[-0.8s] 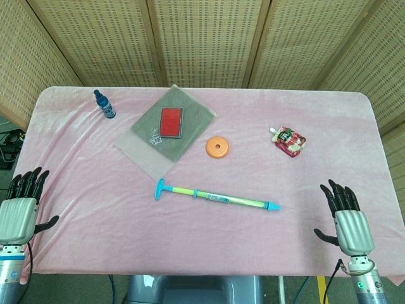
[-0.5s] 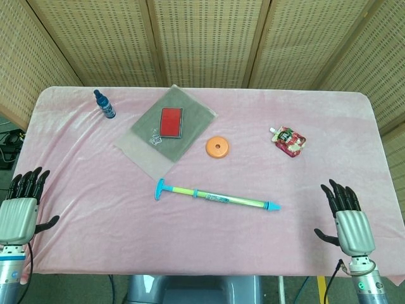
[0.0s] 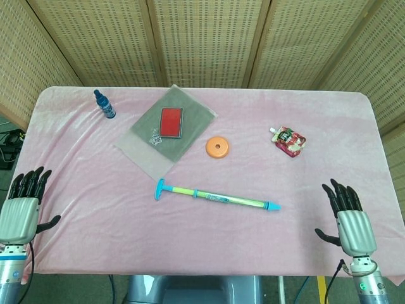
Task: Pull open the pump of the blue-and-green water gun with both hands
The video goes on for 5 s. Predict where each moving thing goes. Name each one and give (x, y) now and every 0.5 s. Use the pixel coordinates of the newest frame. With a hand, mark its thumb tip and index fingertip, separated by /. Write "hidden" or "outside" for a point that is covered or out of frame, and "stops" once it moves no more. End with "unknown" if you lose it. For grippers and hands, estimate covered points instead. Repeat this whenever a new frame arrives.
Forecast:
blue-and-green water gun: (216, 197) (216, 197) (216, 197) (216, 197) (216, 197) (216, 197) (217, 201) (208, 196) (191, 182) (183, 176) (182, 180)
left robot hand: (59, 217)/(51, 170) (91, 206)/(91, 169) (123, 197)/(130, 169) (154, 193)/(160, 178) (165, 193)/(170, 181) (172, 193)/(176, 183) (172, 193)/(176, 185) (160, 191)/(162, 182) (139, 185)/(140, 176) (129, 182)/(129, 173) (127, 184)/(128, 175)
right robot hand: (316, 230)/(323, 184) (319, 228)/(327, 183) (321, 226)/(331, 181) (324, 224)/(336, 179) (324, 224)/(337, 178) (325, 223)/(339, 178) (325, 224)/(338, 178) (322, 227)/(333, 181) (316, 230)/(324, 184) (282, 221)/(282, 187) (262, 209)/(262, 183)

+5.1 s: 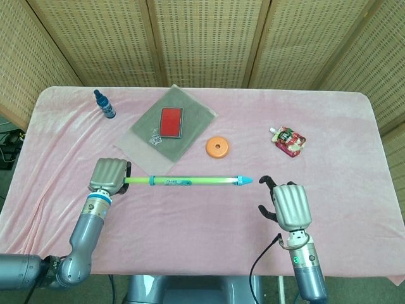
blue-and-green water gun: (182, 181) (184, 187) (188, 189) (196, 193) (197, 198) (198, 197) (199, 194) (198, 190) (198, 188) (194, 189) (185, 184)
left robot hand: (127, 184)/(128, 176) (127, 187)/(128, 179) (131, 189)/(133, 181) (139, 192)/(141, 184) (142, 194)/(144, 186) (140, 194)/(142, 186) (127, 193)/(128, 185) (111, 190)/(112, 182) (101, 189)/(102, 182) (99, 192)/(101, 178) (96, 203)/(102, 162)
right robot hand: (259, 206)/(260, 182) (263, 205)/(265, 190) (259, 207)/(259, 184) (254, 210)/(253, 186) (252, 209)/(252, 196) (255, 207)/(255, 195) (269, 204)/(270, 192) (282, 198)/(283, 187) (290, 197)/(292, 186) (290, 201)/(293, 185) (295, 211)/(298, 171)

